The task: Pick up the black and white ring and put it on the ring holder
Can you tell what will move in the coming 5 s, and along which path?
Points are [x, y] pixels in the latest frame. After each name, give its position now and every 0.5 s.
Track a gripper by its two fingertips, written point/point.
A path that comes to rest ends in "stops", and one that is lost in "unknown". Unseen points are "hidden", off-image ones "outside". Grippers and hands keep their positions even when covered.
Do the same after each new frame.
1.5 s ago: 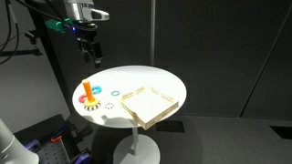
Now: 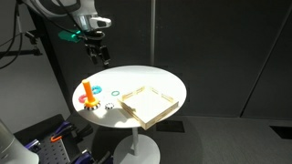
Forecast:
gripper: [106, 69]/[96, 65] [107, 79]/[98, 74] [107, 80]/[98, 76] [108, 88]/[99, 83] [108, 94]/[100, 89] [110, 97]/[103, 92] [114, 100]/[106, 95] stops

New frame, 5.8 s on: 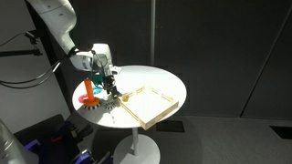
black and white ring: [109, 106] [109, 106] [109, 106] [109, 106] [109, 106] [109, 106] [109, 106] [109, 106] [110, 106] [111, 95] [109, 83]
gripper: [115, 99]/[110, 94] [116, 100]/[111, 95] [117, 102]/[111, 97] [115, 106]/[109, 100] [114, 109]/[108, 104] [118, 111]/[111, 105] [117, 111]/[110, 106] [115, 111]/[111, 107] [114, 110]/[113, 109] [115, 101]/[114, 101] [113, 84]/[112, 84]

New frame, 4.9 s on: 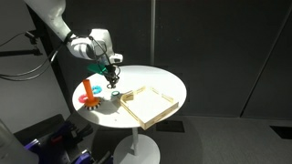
black and white ring: [111, 86] [102, 74] [96, 70] [92, 71] [88, 75] [86, 78] stops
gripper: [115, 88]/[114, 88] [106, 76]/[104, 76] [101, 72]/[100, 71] [97, 73]/[95, 72] [93, 76]/[91, 76] [90, 81]/[88, 81] stops

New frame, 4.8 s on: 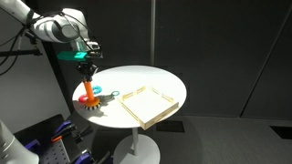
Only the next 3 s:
black and white ring: [87, 80] [86, 81] [86, 81] [86, 82] [86, 82] [88, 89] [91, 99]
gripper: [91, 81]/[89, 81] [94, 81]/[85, 80] [96, 81]/[83, 79] [97, 80]/[84, 78] [97, 80]/[84, 78] [97, 80]/[84, 79] [96, 82]/[83, 80]

